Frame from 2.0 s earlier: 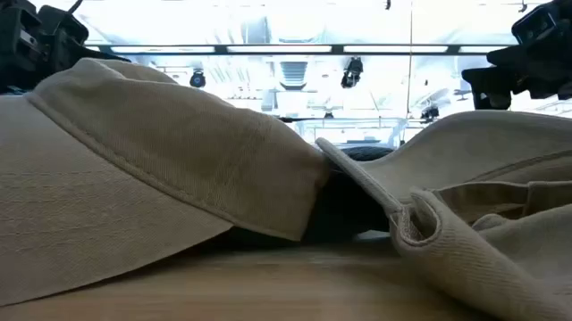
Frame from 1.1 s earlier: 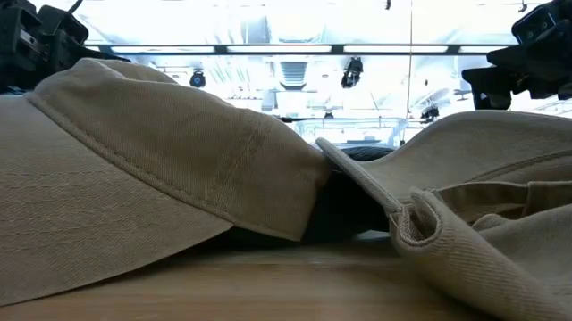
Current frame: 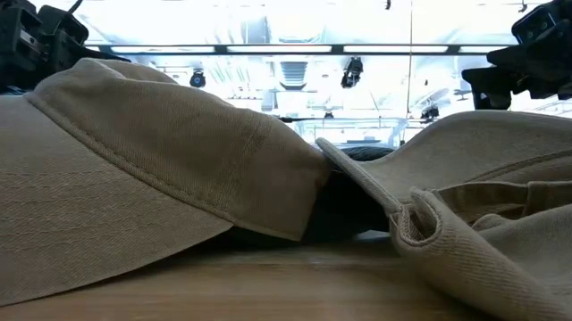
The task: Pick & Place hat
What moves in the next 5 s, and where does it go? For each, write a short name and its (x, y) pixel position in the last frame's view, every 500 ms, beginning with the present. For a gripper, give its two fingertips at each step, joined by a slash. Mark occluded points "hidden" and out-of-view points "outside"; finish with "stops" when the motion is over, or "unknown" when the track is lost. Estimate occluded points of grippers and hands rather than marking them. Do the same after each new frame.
tan baseball cap: hidden hidden hidden hidden hidden hidden hidden (481, 107) (406, 49) (358, 70) (362, 168)
robot's right gripper: (485, 60)/(464, 74) (482, 70)/(462, 69) (457, 38)/(450, 65) (446, 37)/(440, 60) (466, 94)/(463, 115) (511, 142)/(481, 150) (547, 190)/(499, 197) (521, 149)/(520, 149) (377, 12)/(377, 13) (366, 79)/(366, 79) (352, 139)/(357, 139)

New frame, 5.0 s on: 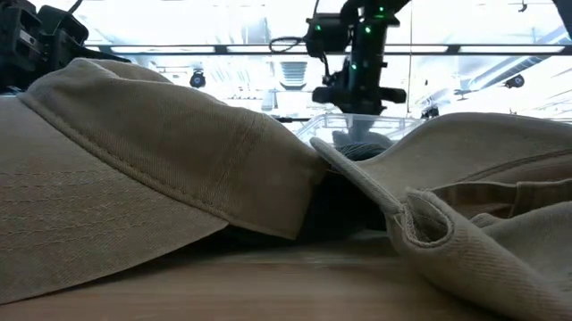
tan baseball cap: (475, 211) (475, 211) (475, 212) (477, 213) (465, 160) (328, 37) (333, 111) (350, 169) stops
robot's left gripper: (145, 84)/(133, 72) (145, 84)/(133, 72) (145, 83)/(133, 72) (145, 85)/(133, 71) (145, 85)/(133, 72) (145, 85)/(133, 71) (145, 85)/(133, 71) (144, 89)/(135, 66) (142, 90)/(140, 63) (134, 58)/(132, 32) (28, 92)/(27, 49)
robot's right gripper: (352, 139)/(357, 139) (354, 61)/(364, 68) (448, 62)/(452, 87) (453, 138)/(459, 162) (451, 126)/(452, 127) (378, 7)/(378, 7) (367, 87)/(367, 87) (362, 145)/(368, 147) (346, 68)/(355, 71) (342, 51)/(352, 57) (338, 65)/(347, 71)

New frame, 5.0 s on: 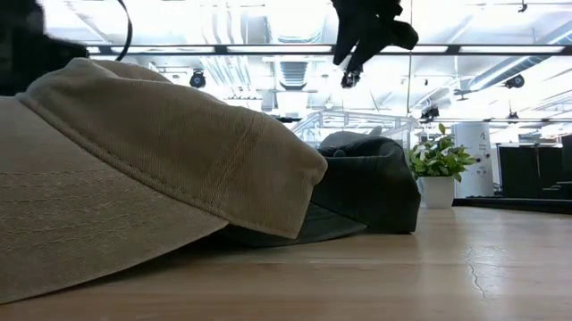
tan baseball cap: (141, 174) (141, 174) (146, 178) (151, 175) (179, 185) (268, 134) (393, 134) (365, 77) (306, 30) (316, 77) (335, 127)
dark gray baseball cap: (308, 193) (308, 193) (308, 193) (312, 193) (327, 193) (340, 193) stops
robot's left gripper: (28, 92)/(27, 49) outside (11, 210)/outside (18, 222)/(3, 175) (117, 143)/(107, 90) (171, 49)/outside (242, 27)/outside outside outside (317, 58)/(317, 58) (333, 131)/(334, 132)
robot's right gripper: (338, 65)/(347, 71) (322, 72)/(331, 81) (312, 61)/(322, 74) (329, 56)/(338, 75) (314, 86)/(320, 107) (287, 144)/(297, 164) (272, 119)/(279, 139) (335, 14)/(334, 35) outside outside outside/(410, 5)

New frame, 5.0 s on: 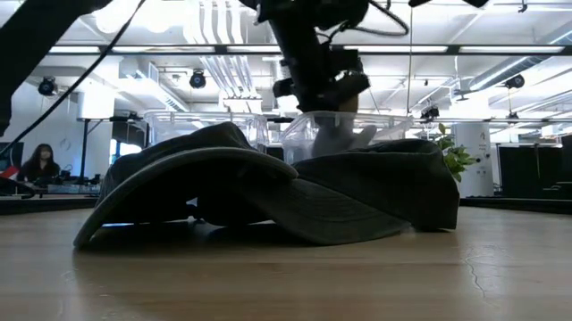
tan baseball cap: (335, 127) (331, 132) (327, 116) (325, 143) stops
dark gray baseball cap: (182, 182) (182, 182) (182, 182) (182, 182) (178, 183) (169, 184) (167, 177) (179, 156) (190, 135) (208, 60) (242, 38)
dark gray baseball cap: (340, 193) (340, 193) (340, 193) (340, 193) (341, 194) (346, 198) (343, 199) (331, 196) (318, 193) (313, 192) (313, 192)
robot's left gripper: (333, 131)/(334, 132) (329, 116)/(330, 116) (326, 94)/(328, 93) (311, 77)/(327, 71) (216, 69)/(213, 50) (134, 182)/(136, 188) (139, 217)/(148, 214) (190, 185)/(203, 151) (222, 149)/(244, 108) outside outside
robot's right gripper: outside/(410, 5) (410, 10)/(414, 19) (409, 11)/(413, 20) (413, 15)/(416, 26) outside/(385, 21) (300, 98)/(316, 130) (247, 132)/(273, 173) (239, 85)/(259, 121) (248, 81)/(257, 99) outside outside

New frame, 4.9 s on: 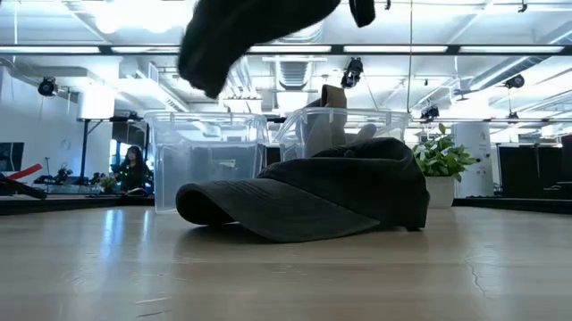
dark gray baseball cap: (246, 22) (229, 100) (226, 122) (223, 145) (221, 159) stops
dark gray baseball cap: (313, 192) (313, 192) (313, 192) (313, 192) (313, 192) (305, 192) (286, 194) (272, 153) (302, 33) (246, 5) (302, 52)
robot's left gripper: outside outside outside outside (143, 8)/outside (124, 178)/(157, 125) (190, 210)/(220, 166) (209, 115)/(223, 85) outside outside (272, 4)/(273, 2)
robot's right gripper: outside (252, 52)/(252, 52) (218, 107)/(225, 110) (229, 28)/(239, 37) (323, 73)/(327, 83) (332, 167)/(343, 176) (319, 212)/(331, 222) (260, 136)/(270, 152) outside outside outside

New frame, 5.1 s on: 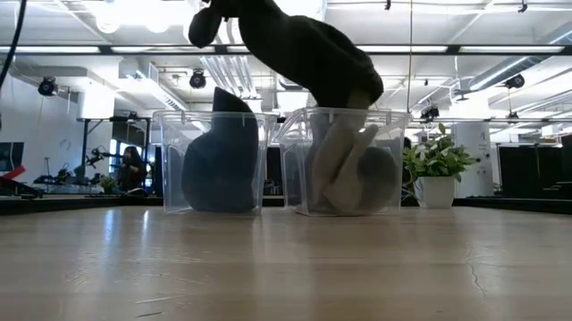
dark gray baseball cap: (320, 64) (249, 89) (204, 140) (192, 161) stops
clear plastic bin: (214, 161) (213, 161) (204, 160) (191, 159) stops
robot's left gripper: (278, 11)/(279, 10) (205, 51)/(205, 51) (212, 95)/(212, 95) (225, 139)/(225, 138) (223, 102)/(234, 96) outside outside outside (141, 5)/outside (148, 17)/outside (119, 5)/outside
robot's right gripper: outside outside outside outside outside outside (444, 44)/(445, 50) (457, 7)/(455, 16) (472, 59)/(468, 67) (469, 111)/(467, 118) (469, 121)/(468, 127)

